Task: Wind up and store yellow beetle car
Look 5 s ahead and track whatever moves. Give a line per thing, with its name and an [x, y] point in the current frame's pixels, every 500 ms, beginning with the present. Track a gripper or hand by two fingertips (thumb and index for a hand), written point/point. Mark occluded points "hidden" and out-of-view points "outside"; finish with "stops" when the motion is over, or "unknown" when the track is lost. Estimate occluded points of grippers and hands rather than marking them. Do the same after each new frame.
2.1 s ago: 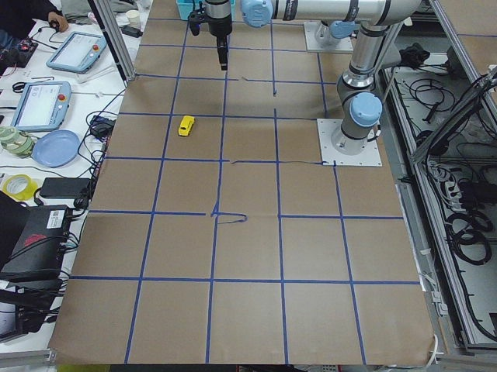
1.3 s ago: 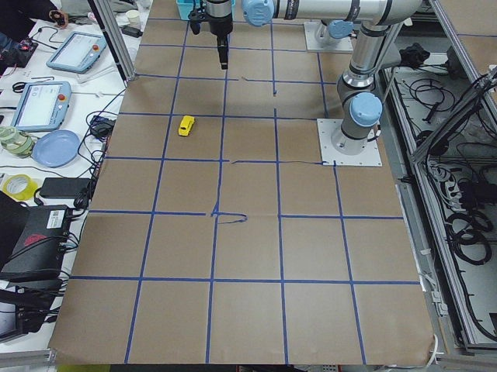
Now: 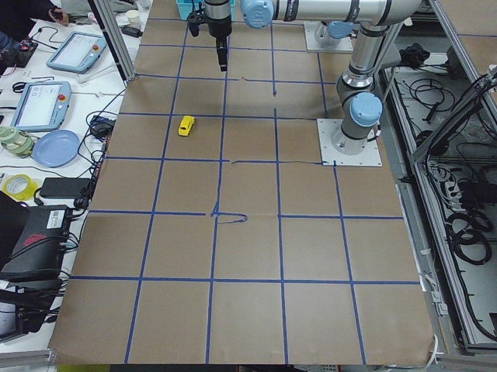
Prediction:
yellow beetle toy car: [186, 126] [186, 126] [186, 126] [186, 126] [186, 126] [186, 126] [186, 126] [186, 126] [186, 126] [183, 121] [186, 113]
person's hand: [61, 20]/[66, 23] [62, 22]/[67, 25] [63, 22]/[68, 25] [64, 22]/[70, 25] [66, 22]/[73, 25] [67, 23]/[75, 25] [68, 23]/[78, 25] [68, 21]/[79, 22] outside [84, 12]/[91, 12] [83, 13]/[91, 12]
robot's left gripper: [225, 72]/[223, 56] [224, 72]/[223, 56] [223, 74]/[221, 58] [204, 88]/[202, 72] [203, 103]/[190, 90] [202, 114]/[184, 107] [195, 122]/[176, 116] [194, 126]/[176, 121] [192, 127]/[176, 123] [187, 122]/[178, 120] [190, 110]/[181, 110]

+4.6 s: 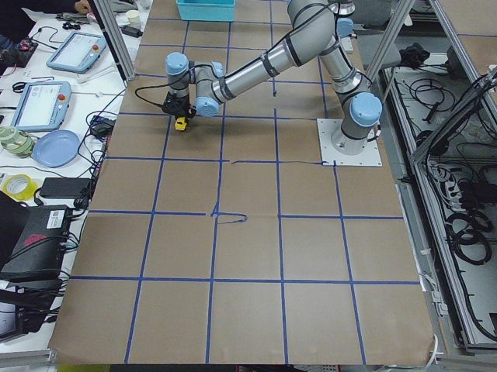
yellow beetle toy car: [182, 120] [186, 111] [189, 104] [191, 102] [190, 108] [188, 114] [187, 122] [186, 130] [185, 138] hidden hidden
robot's left gripper: [187, 120]/[178, 118] [191, 109]/[182, 109] [194, 104]/[186, 104] [195, 100]/[186, 100] [195, 106]/[186, 106] [192, 115]/[183, 115] [192, 122]/[183, 122] [191, 130]/[182, 129] [189, 139]/[180, 139] [188, 147]/[179, 146] [189, 147]/[176, 146]

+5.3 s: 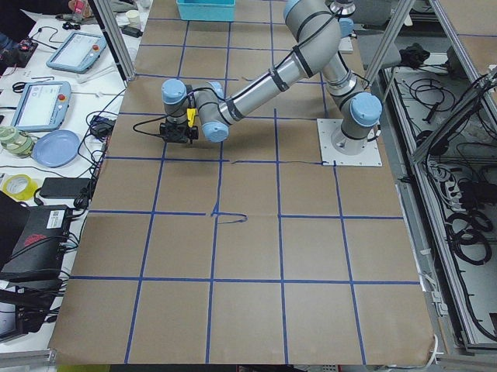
yellow beetle toy car: [190, 116] [199, 67] hidden hidden [209, 30] stops
person's hand: [75, 11]/[83, 8] [75, 11]/[83, 8] [74, 11]/[82, 8] [68, 11]/[76, 7] [61, 11]/[70, 7] stops
robot's left gripper: [191, 143]/[171, 142] [187, 131]/[169, 124] [187, 121]/[173, 108] [192, 102]/[185, 88] [205, 73]/[204, 60] [216, 75]/[216, 61] [224, 75]/[225, 60] [230, 74]/[231, 59] stops
robot's right gripper: outside outside outside outside outside outside [214, 8]/[198, 6] [212, 24]/[196, 24] [212, 28]/[197, 28] [211, 26]/[201, 26] [207, 18]/[201, 17]

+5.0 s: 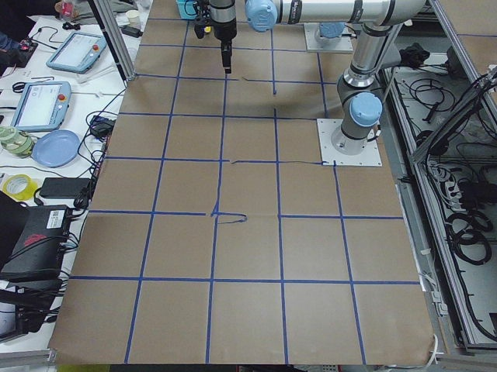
robot's right gripper: [207, 17]/[201, 16] outside outside outside [213, 0]/outside outside outside [216, 1]/outside outside outside outside

